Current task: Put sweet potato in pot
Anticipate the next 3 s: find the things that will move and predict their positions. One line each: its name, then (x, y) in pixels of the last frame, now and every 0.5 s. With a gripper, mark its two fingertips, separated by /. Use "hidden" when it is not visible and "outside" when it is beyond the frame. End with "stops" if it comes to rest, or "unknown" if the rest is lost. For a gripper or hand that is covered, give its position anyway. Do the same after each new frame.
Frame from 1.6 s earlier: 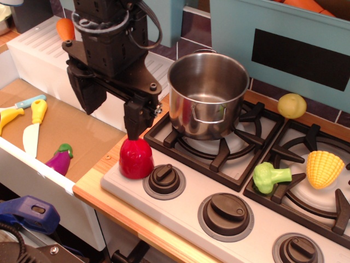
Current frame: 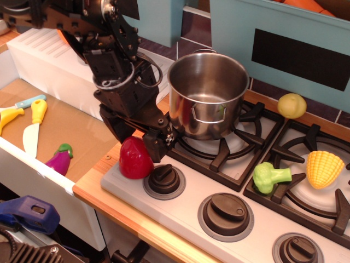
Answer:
red toy sweet potato: (136, 158) (135, 147) (134, 135) (133, 123) (162, 79) (199, 59) (211, 95)
black robot gripper: (124, 144)/(156, 162) (122, 136)/(155, 153) (120, 127)/(153, 145) (118, 119)/(152, 137) (147, 74)/(181, 92) (182, 40)/(214, 60) (184, 37)/(219, 59)

